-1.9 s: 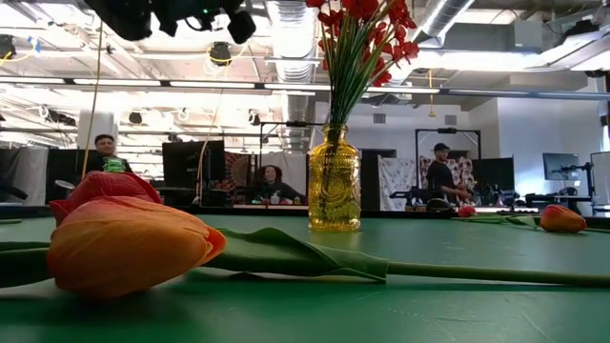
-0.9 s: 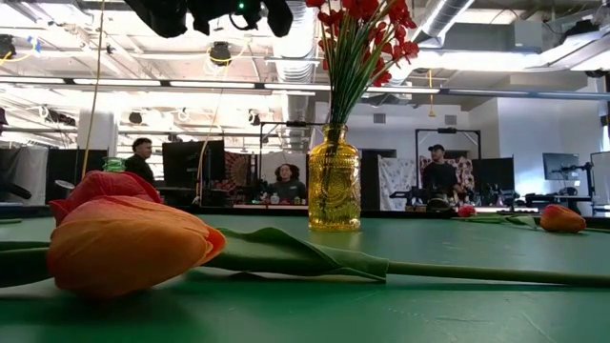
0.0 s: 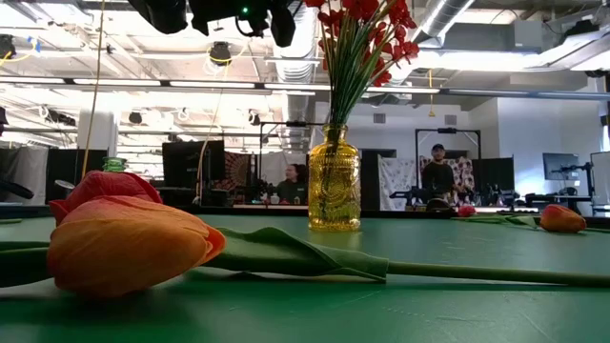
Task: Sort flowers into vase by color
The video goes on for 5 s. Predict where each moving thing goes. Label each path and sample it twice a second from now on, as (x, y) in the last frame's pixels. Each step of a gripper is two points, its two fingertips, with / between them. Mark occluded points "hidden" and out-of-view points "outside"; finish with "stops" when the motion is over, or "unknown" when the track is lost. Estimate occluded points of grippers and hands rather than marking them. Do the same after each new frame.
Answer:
red flower bunch: hidden hidden hidden hidden hidden (283, 9) (267, 16) (267, 19) (270, 18) (272, 16) (277, 15)

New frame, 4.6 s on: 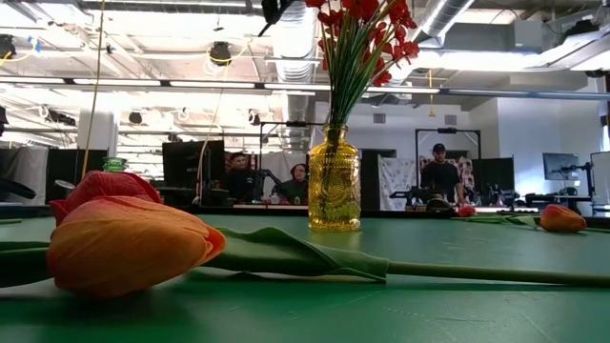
red flower bunch: (273, 16) (278, 14) (283, 12) (291, 14) (300, 19) (307, 23) (312, 27) (318, 29) (324, 33) (331, 44) (335, 56)
robot's left gripper: outside outside outside outside (305, 14)/(305, 14) (319, 27)/(319, 27) (321, 30)/(321, 30) (326, 27)/(326, 27) (334, 31)/(334, 31) (339, 47)/(339, 47) (348, 72)/(348, 72)

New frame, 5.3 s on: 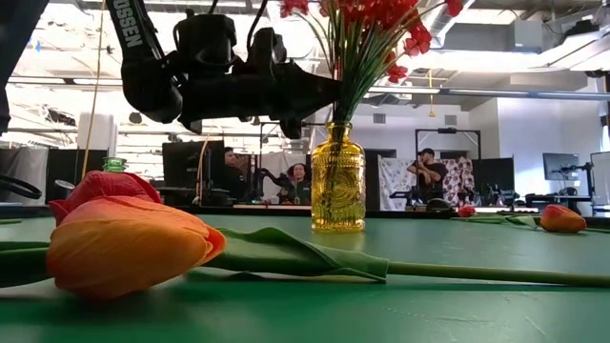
red flower bunch: (335, 63) (335, 69) (332, 71) (328, 71) (324, 72) (319, 72) stops
robot's left gripper: (348, 87)/(348, 87) (347, 103)/(347, 103) (347, 107)/(347, 107) (346, 108)/(344, 96) (320, 113)/(319, 103) (293, 106)/(290, 95) (223, 99)/(216, 93) (196, 35)/(191, 24) outside outside outside
robot's right gripper: outside outside outside outside outside outside outside outside (413, 20)/(412, 38) (435, 120)/(455, 127) (451, 171)/(475, 172)

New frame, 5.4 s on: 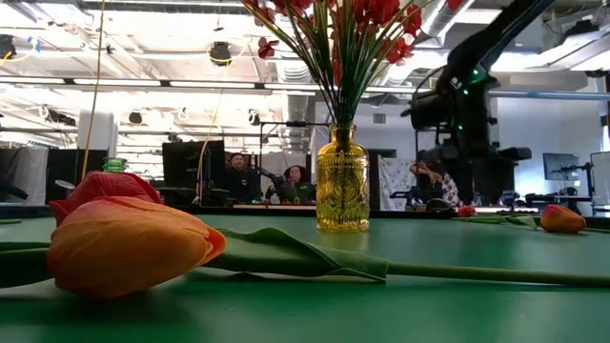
orange-red tulip: (539, 220) (539, 220) (516, 201) (454, 136) (413, 81) hidden hidden hidden hidden hidden hidden
robot's left gripper: outside outside outside outside (238, 11)/outside (263, 7)/outside (282, 8)/outside (292, 4)/outside outside outside (281, 24)/(281, 24)
robot's right gripper: (469, 201)/(496, 200) (487, 224)/(512, 223) (474, 211)/(475, 211) (417, 124)/(418, 124) (367, 34)/(367, 34) (323, 10)/(323, 9) (310, 16)/(310, 15) (306, 11)/(306, 10) (306, 11)/(306, 10) (304, 12)/(304, 4) (315, 18)/outside

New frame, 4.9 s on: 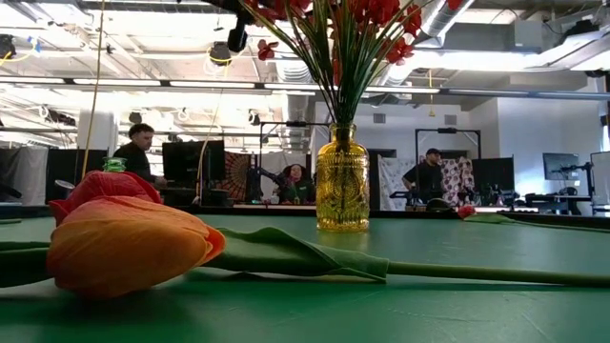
orange-red tulip: hidden hidden hidden (168, 43) (177, 43) (186, 47) (195, 58) (203, 71) (205, 82) stops
robot's left gripper: (286, 17)/(286, 17) (262, 19)/(262, 19) outside (183, 2)/(183, 2) (177, 56)/(177, 56) (176, 72)/(176, 72) (174, 96)/(174, 96) (171, 110)/(171, 110) (171, 125)/(169, 120) (162, 124)/(157, 112) (178, 107)/(175, 95)
robot's right gripper: (309, 17)/outside (356, 19)/(363, 6) (382, 46)/(391, 44) (380, 45)/(389, 47) stops

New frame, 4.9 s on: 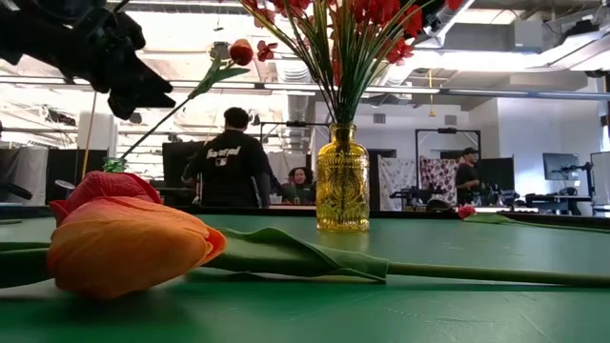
orange-red tulip: (205, 85) (205, 85) (206, 86) (189, 75) (172, 65) (167, 64) (163, 63) (158, 62) (151, 78) stops
green glass vase: (113, 193) (113, 193) (113, 193) (111, 193) (109, 193) (101, 193) (93, 193) (85, 193) (84, 193) (76, 193) (74, 193)
robot's left gripper: (174, 104)/(172, 91) (194, 111)/(191, 98) (205, 101)/(203, 87) (202, 86)/(202, 86) (176, 74)/(176, 74) (163, 92)/(163, 90) (171, 81)/(171, 81) (164, 74)/(164, 74) (153, 91)/(153, 91) stops

